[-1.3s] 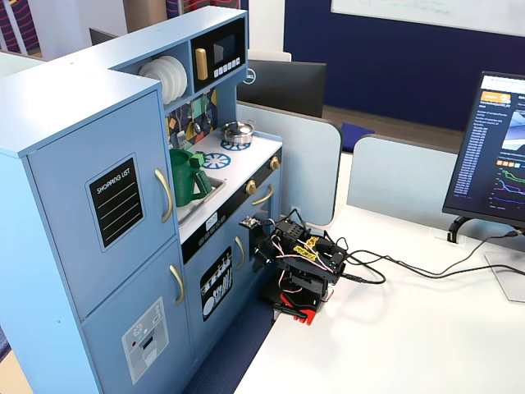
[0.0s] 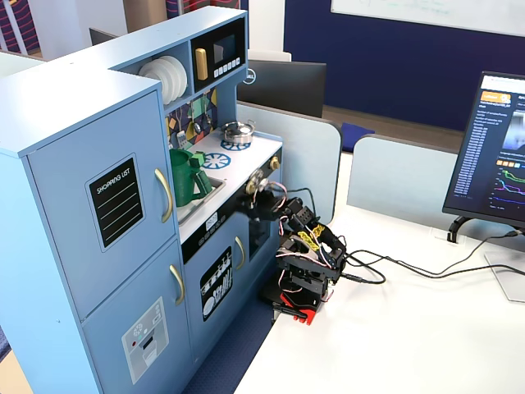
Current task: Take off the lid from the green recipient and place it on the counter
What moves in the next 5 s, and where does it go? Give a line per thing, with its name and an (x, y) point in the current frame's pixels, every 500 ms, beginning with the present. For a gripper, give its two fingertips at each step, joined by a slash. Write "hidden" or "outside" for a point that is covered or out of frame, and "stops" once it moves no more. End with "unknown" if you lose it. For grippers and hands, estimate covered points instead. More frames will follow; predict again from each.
green lid: (183, 158) (183, 158) (183, 158) (183, 158) (183, 158) (183, 158) (182, 157) (182, 147) (203, 133) (219, 143) (224, 161)
black robot gripper: (234, 209)/(238, 206) (219, 192)/(230, 183) (204, 175)/(222, 160) (195, 169)/(214, 154) (189, 168)/(207, 154) (186, 168)/(201, 155) (187, 164)/(198, 156) (189, 152)/(198, 146) (211, 138)/(221, 134) (228, 147)/(238, 144) (228, 160)/(242, 156)

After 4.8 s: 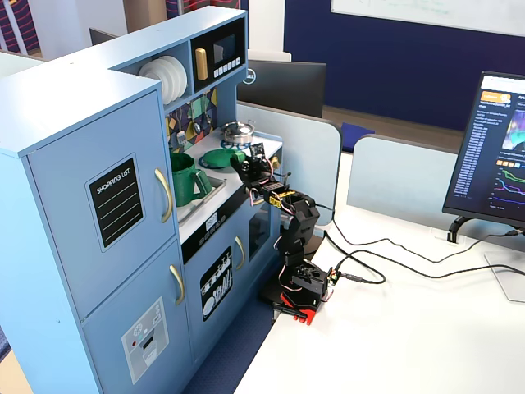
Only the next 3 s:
black robot gripper: (231, 160)/(241, 157) (223, 161)/(244, 155) (222, 161)/(242, 152) (232, 203)/(245, 197) (241, 245)/(247, 242) (248, 265)/(251, 263) (253, 269)/(256, 268)

